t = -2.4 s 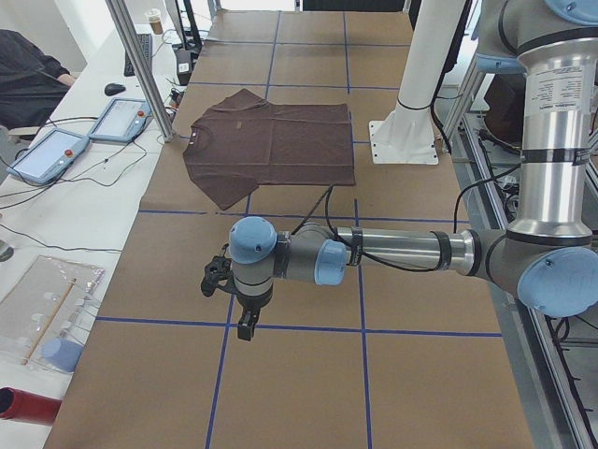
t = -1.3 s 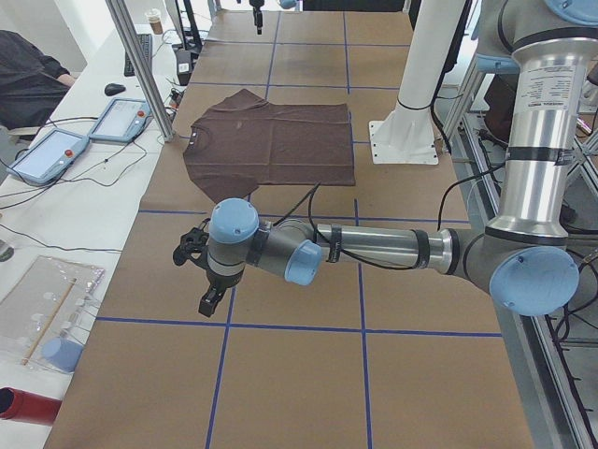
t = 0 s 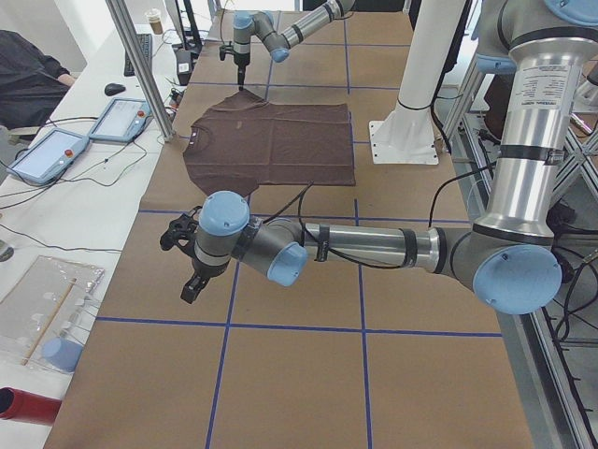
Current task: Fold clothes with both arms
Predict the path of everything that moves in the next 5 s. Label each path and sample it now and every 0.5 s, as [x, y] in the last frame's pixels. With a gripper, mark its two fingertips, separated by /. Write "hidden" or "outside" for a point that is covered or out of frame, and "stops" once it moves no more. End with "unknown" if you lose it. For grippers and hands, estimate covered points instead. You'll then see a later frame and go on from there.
robot's left gripper: [192, 296]/[214, 269] [191, 294]/[213, 267] [189, 292]/[211, 265] [187, 291]/[210, 263] [187, 290]/[209, 263] [187, 290]/[209, 263] [186, 264]/[205, 238] [206, 226]/[216, 202] [216, 206]/[221, 185] [222, 211]/[226, 191] [222, 215]/[226, 196]
robot's right gripper: [242, 91]/[243, 81] [244, 94]/[245, 85] [245, 93]/[245, 90] [240, 91]/[240, 91] [233, 106]/[233, 106] [234, 117]/[234, 116] [237, 113]/[237, 103] [252, 80]/[255, 71] [263, 67]/[264, 58] stops

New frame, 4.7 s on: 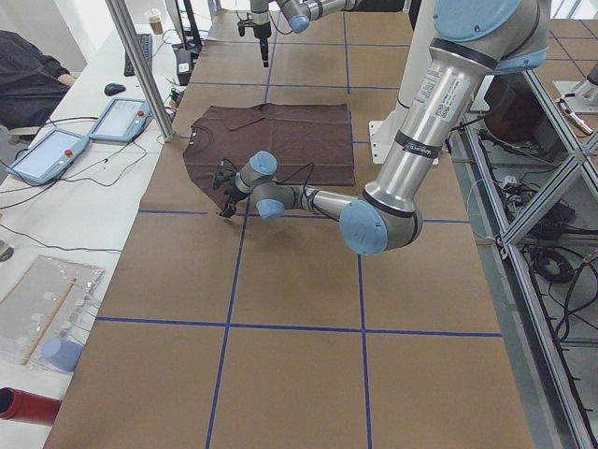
robot's left gripper: [222, 214]/[226, 195] [222, 214]/[226, 196] [222, 209]/[223, 202] [222, 199]/[222, 199] [219, 165]/[220, 165] [220, 152]/[220, 151] [223, 151]/[225, 138] [239, 160]/[243, 141] [253, 162]/[256, 142] [257, 153]/[261, 132] [258, 151]/[262, 130]
robot's right gripper: [267, 68]/[267, 59] [267, 68]/[266, 59] [267, 68]/[266, 59] [267, 68]/[266, 59] [267, 68]/[266, 59] [267, 68]/[267, 59] [267, 68]/[266, 59] [275, 68]/[275, 59] [299, 87]/[300, 79] [322, 98]/[323, 89] [335, 109]/[335, 99]

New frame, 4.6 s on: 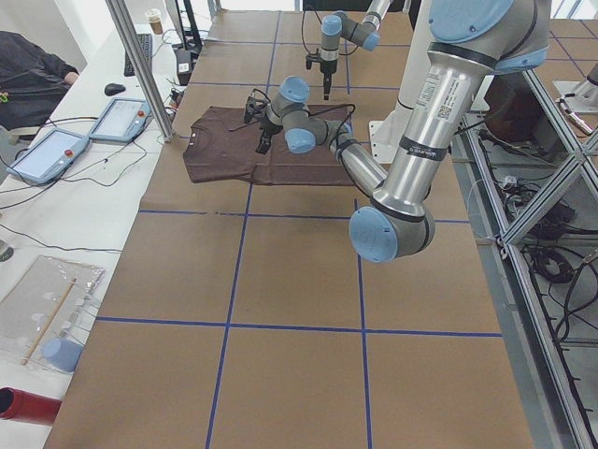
robot's left gripper: [258, 152]/[262, 131] [258, 151]/[262, 130] [258, 151]/[262, 130] [258, 150]/[262, 129] [258, 151]/[262, 130] [260, 155]/[264, 135] [301, 176]/[298, 155] [341, 181]/[332, 164] [357, 187]/[346, 172] [356, 189]/[347, 175] [354, 187]/[348, 177]
robot's right gripper: [326, 100]/[326, 91] [337, 110]/[337, 100] [340, 111]/[340, 101] [341, 109]/[341, 101] [342, 107]/[342, 106] [341, 105]/[341, 105] [342, 103]/[342, 103] [340, 100]/[340, 99] stops

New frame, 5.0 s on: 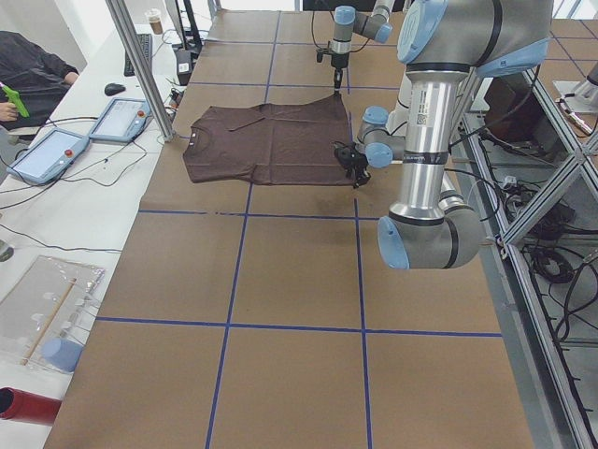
brown T-shirt: [271, 143] [272, 142] [273, 141] [274, 140] [295, 136] [297, 137] [294, 141] [289, 142] [281, 142] [276, 143] [271, 143]
robot's left gripper: [354, 187]/[348, 177] [354, 186]/[348, 178] [352, 181]/[352, 181] [353, 169]/[353, 168] [376, 155]/[376, 155] [396, 152]/[396, 152] [368, 143]/[367, 142] [321, 151]/[321, 151] [285, 156]/[285, 156] [250, 171]/[250, 170] [237, 176]/[237, 175]
robot's right gripper: [336, 97]/[336, 96] [336, 97]/[336, 96] [336, 97]/[336, 97] [342, 93]/[342, 93] [361, 81]/[361, 81] [365, 76]/[365, 76] [339, 79]/[339, 79] [306, 77]/[306, 77] [279, 81]/[279, 80] [260, 85]/[260, 85] [251, 85]/[251, 85]

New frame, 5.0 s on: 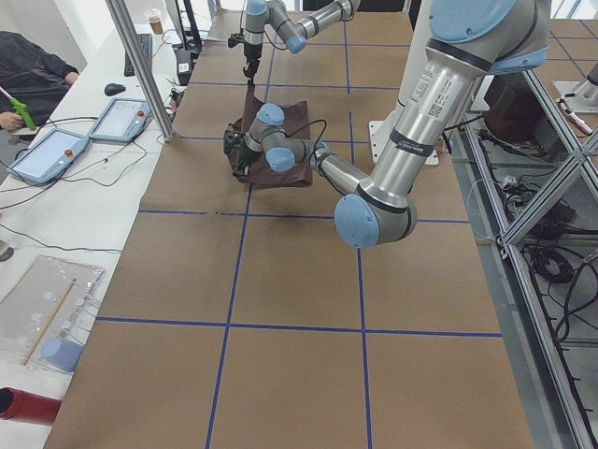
brown T-shirt: [271, 143] [271, 144] [271, 145] [271, 145] [271, 145] [271, 145] [271, 145] [285, 138] [301, 131] [317, 123] [320, 122]
robot's left gripper: [236, 175]/[236, 175] [235, 168]/[235, 168] [234, 170]/[234, 166] [237, 172]/[237, 153] [241, 164]/[241, 145] [241, 162]/[242, 143] [241, 163]/[242, 143] [241, 163]/[242, 143] [243, 161]/[242, 141] [273, 157]/[268, 137] [326, 160]/[314, 146]
robot's right gripper: [250, 86]/[251, 85] [246, 90]/[246, 90] [246, 92]/[247, 92] [253, 94]/[259, 88] [290, 101]/[295, 94] [299, 108]/[303, 101] [301, 106]/[301, 106] [317, 99]/[317, 99] [363, 89]/[363, 89] [361, 89]/[360, 85] [333, 79]/[333, 74]

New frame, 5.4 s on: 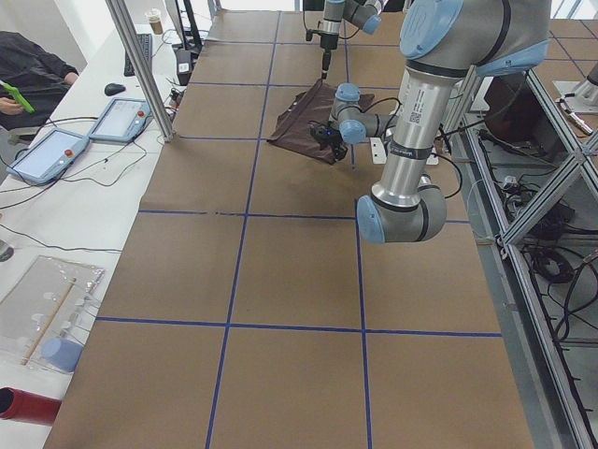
brown T-shirt: [320, 122] [320, 122] [320, 122] [318, 123] [309, 127] [300, 131] [290, 136] [284, 138] stops
robot's left gripper: [333, 162]/[322, 150] [336, 165]/[326, 154] [337, 166]/[328, 157] [332, 162]/[332, 161] [327, 157]/[326, 157] [287, 163]/[287, 162] [240, 157]/[240, 157] [228, 155]/[228, 154] [222, 160]/[220, 149] [230, 158]/[229, 140] [247, 144]/[246, 126]
robot's right gripper: [324, 80]/[325, 75] [322, 79]/[323, 75] [322, 79]/[323, 74] [322, 78]/[323, 74] [321, 78]/[322, 73] [321, 77]/[322, 73] [319, 77]/[321, 72] [319, 77]/[321, 72] [317, 79]/[318, 75] [312, 87]/[312, 80] [313, 101]/[313, 89]

